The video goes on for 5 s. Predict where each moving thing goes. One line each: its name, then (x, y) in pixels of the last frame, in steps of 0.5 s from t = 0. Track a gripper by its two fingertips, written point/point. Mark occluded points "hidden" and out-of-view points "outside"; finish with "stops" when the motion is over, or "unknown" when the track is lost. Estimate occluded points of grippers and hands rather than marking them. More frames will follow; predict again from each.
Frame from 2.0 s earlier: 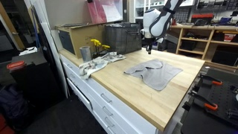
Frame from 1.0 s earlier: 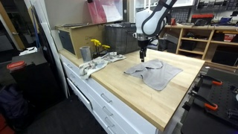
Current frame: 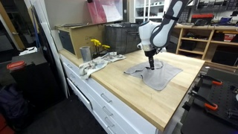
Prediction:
grey towel: (155, 73) (155, 73) (155, 72) (155, 72) (155, 72) (155, 71) (155, 71) (151, 67) (146, 63) (147, 65) (147, 66)
gripper: (151, 63)/(153, 69) (151, 63)/(151, 70) (148, 61)/(149, 68) (148, 63)/(148, 66) (148, 63)/(148, 63) (147, 62)/(147, 62) (146, 58)/(146, 58) (141, 47)/(141, 47) (137, 38)/(139, 42) (137, 40)/(139, 48) (138, 44)/(137, 51)

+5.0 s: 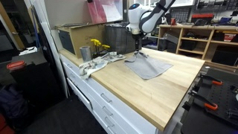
grey towel: (147, 66) (147, 66) (147, 66) (147, 66) (147, 66) (147, 66) (147, 68) (147, 72) (147, 74) stops
gripper: (138, 44)/(137, 51) (139, 55)/(137, 59) (144, 66)/(141, 70) (147, 71)/(145, 75) (148, 73)/(147, 76) (147, 75)/(147, 75) (146, 75)/(146, 75) (145, 74)/(145, 75) (143, 68)/(144, 69) (145, 52)/(145, 56) (144, 54)/(142, 59)

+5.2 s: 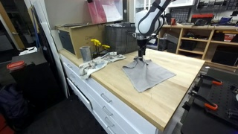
grey towel: (147, 74) (147, 74) (147, 74) (146, 73) (146, 68) (146, 70) stops
gripper: (144, 55)/(141, 60) (143, 58)/(141, 62) (143, 59)/(142, 60) (145, 54)/(145, 54) (142, 43)/(143, 44) (134, 36)/(135, 41) (134, 44)/(133, 50) (136, 54)/(135, 59) (130, 60)/(129, 65) (131, 61)/(130, 66) (131, 62)/(130, 65)

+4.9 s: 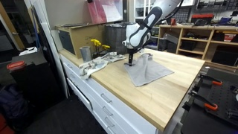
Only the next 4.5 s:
gripper: (131, 62)/(130, 66) (132, 61)/(132, 62) (132, 55)/(132, 56) (123, 45)/(124, 46) (124, 39)/(124, 44) (138, 43)/(136, 49) (145, 50)/(141, 55) (149, 41)/(142, 45) (154, 23)/(147, 25) (162, 9)/(157, 11)

